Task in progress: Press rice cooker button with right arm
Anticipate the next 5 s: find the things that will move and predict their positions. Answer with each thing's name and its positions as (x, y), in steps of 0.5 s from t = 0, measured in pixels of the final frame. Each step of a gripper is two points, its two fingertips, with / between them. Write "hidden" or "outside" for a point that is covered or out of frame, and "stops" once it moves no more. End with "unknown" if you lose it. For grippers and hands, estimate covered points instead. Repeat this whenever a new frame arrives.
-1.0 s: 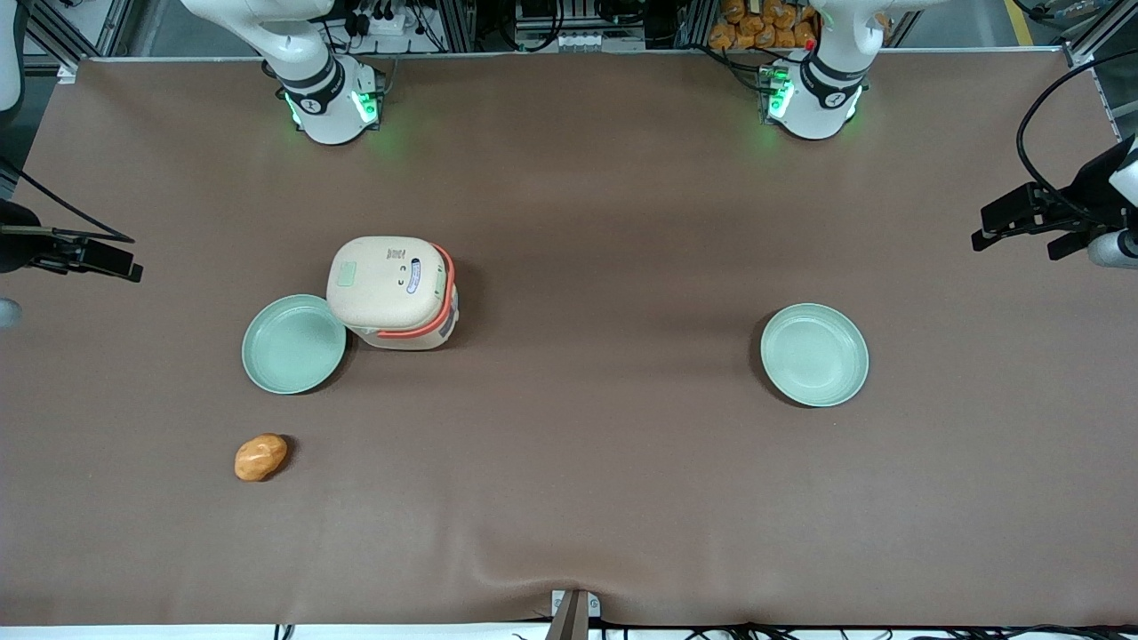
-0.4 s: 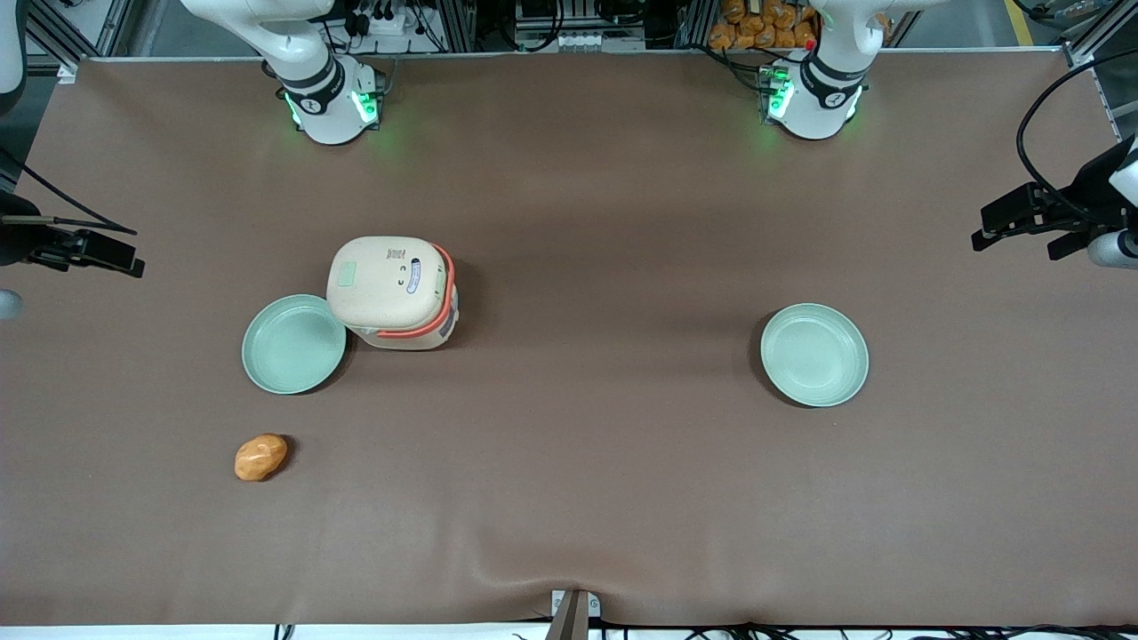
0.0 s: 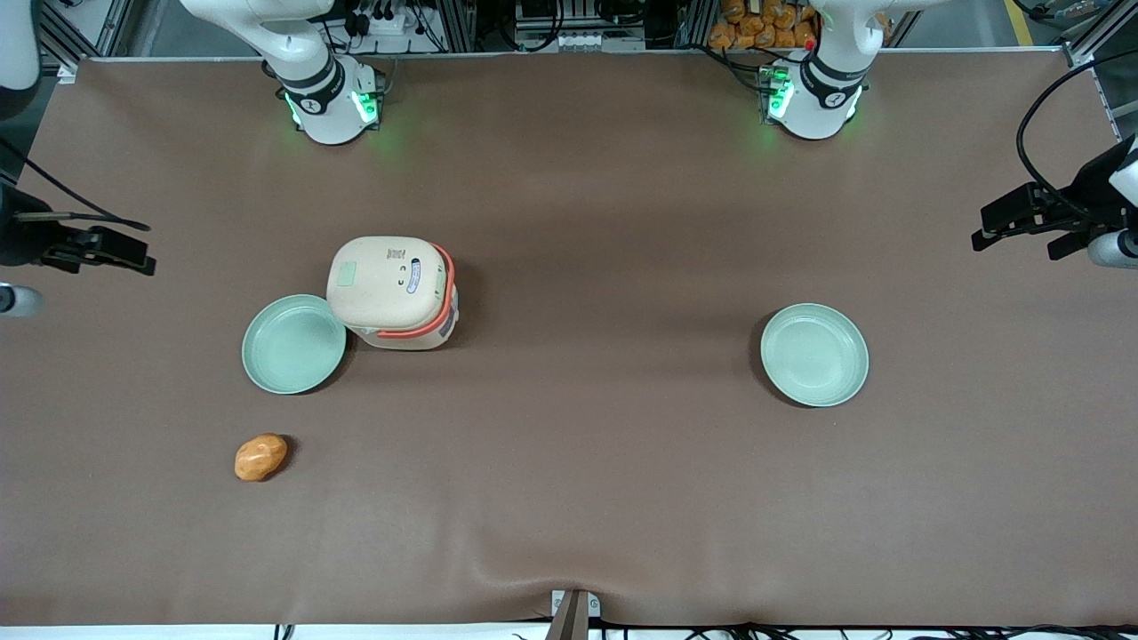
gripper: (83, 268)/(151, 269) (135, 268)/(205, 261) (195, 270)/(262, 259) (278, 278)/(301, 274) (310, 265)/(310, 265) (331, 261)/(331, 261) (339, 262)/(339, 262) (343, 265)/(343, 265) (345, 267)/(345, 267) (341, 272)/(345, 271) (298, 284)/(339, 275)

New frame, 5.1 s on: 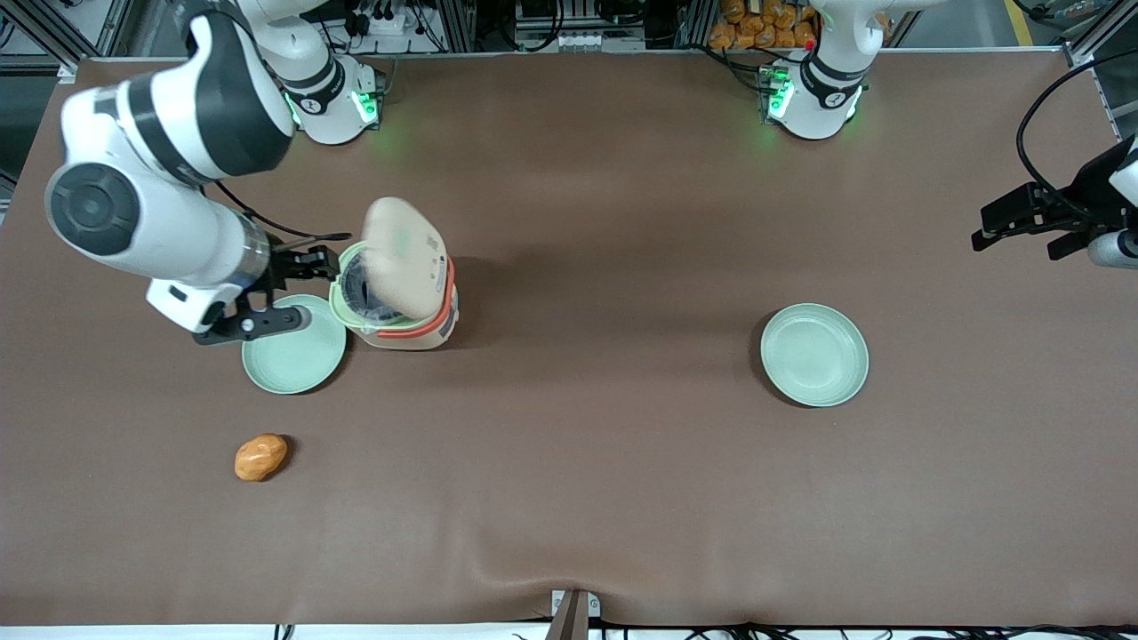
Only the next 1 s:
gripper: (287, 284)/(333, 274) (218, 283)/(282, 274) (100, 272)/(169, 271)

